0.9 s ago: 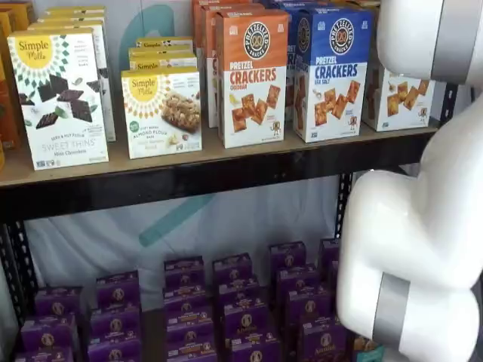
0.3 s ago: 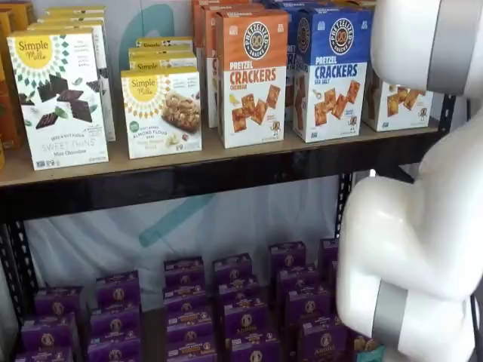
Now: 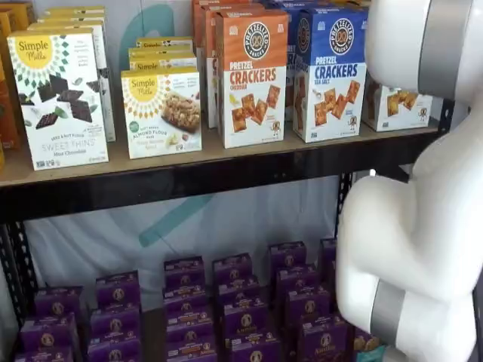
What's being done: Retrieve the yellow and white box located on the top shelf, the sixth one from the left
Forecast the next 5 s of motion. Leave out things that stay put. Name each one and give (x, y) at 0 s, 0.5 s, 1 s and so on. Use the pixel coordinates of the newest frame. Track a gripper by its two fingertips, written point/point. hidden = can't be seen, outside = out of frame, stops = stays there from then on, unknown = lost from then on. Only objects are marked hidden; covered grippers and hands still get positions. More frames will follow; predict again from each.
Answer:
robot gripper: (395, 58)/(470, 55) (394, 64)/(470, 60) (400, 57)/(474, 54) (400, 49)/(472, 46) (392, 42)/(462, 39) (388, 39)/(455, 36) (388, 38)/(449, 35) stops

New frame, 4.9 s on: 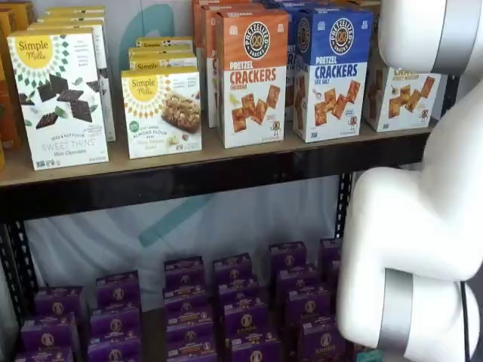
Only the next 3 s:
yellow and white pretzel cracker box: (408, 68) (409, 68) (411, 68) (417, 67) (428, 70) (426, 83) (425, 90)
robot gripper: (391, 39)/(446, 37) (392, 39)/(447, 37) (393, 40)/(449, 37) (399, 40)/(455, 38) (409, 43)/(467, 41) (406, 54)/(467, 52) (404, 60)/(467, 57)

